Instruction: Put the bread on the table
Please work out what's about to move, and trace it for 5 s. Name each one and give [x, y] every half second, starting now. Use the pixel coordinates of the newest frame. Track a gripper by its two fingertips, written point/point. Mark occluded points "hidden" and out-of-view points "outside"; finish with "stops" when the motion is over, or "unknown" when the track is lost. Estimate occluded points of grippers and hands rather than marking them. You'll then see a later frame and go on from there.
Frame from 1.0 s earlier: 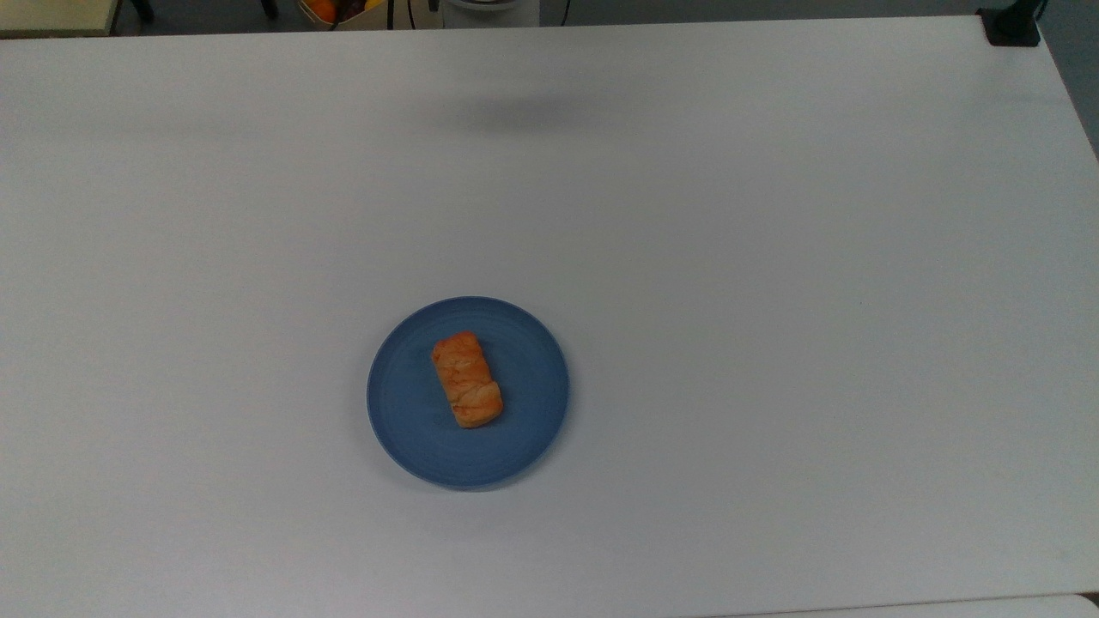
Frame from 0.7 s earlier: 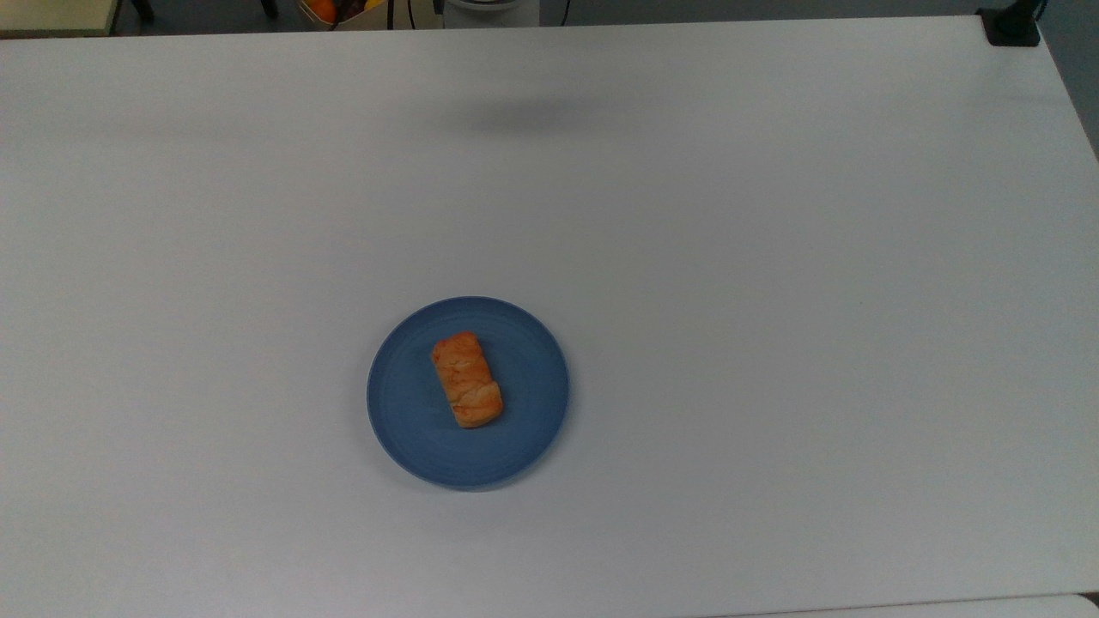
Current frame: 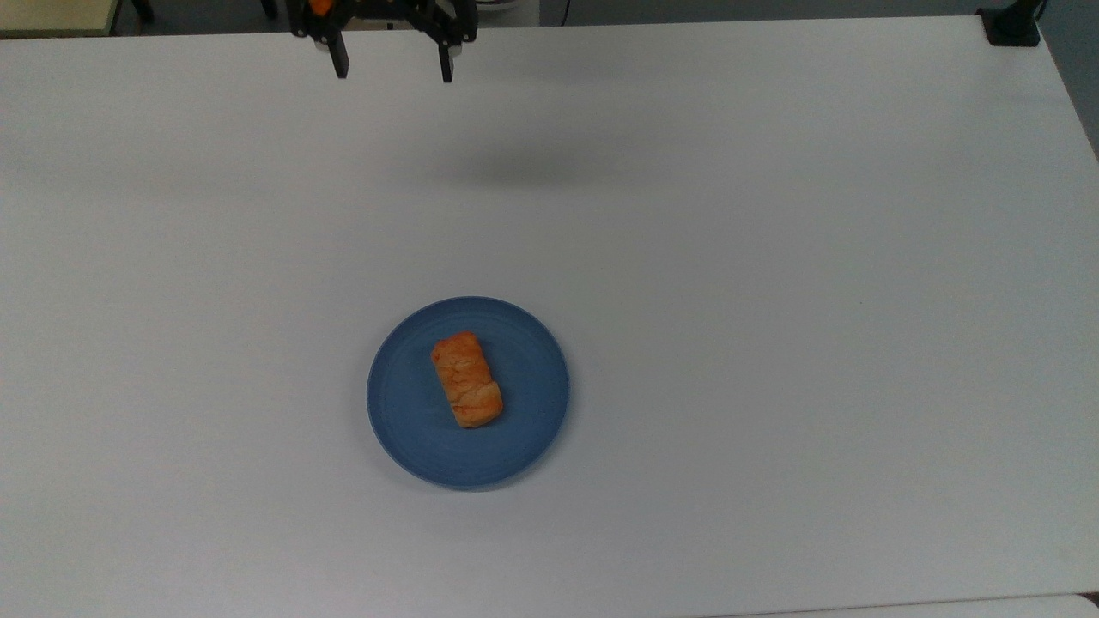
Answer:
golden brown bread: [467, 379] [467, 379] [467, 380] [466, 382] [475, 385] [480, 384] [605, 363] [685, 349] stops
gripper: [349, 78]/[443, 82] [349, 229]/[441, 230] [383, 340]/[467, 339] [411, 380]/[489, 376] [450, 389]/[491, 386] [460, 390]/[487, 388] [595, 367]/[623, 364] [676, 351]/[705, 350] [663, 354]/[715, 355] [622, 303]/[701, 310] [495, 171]/[583, 177]

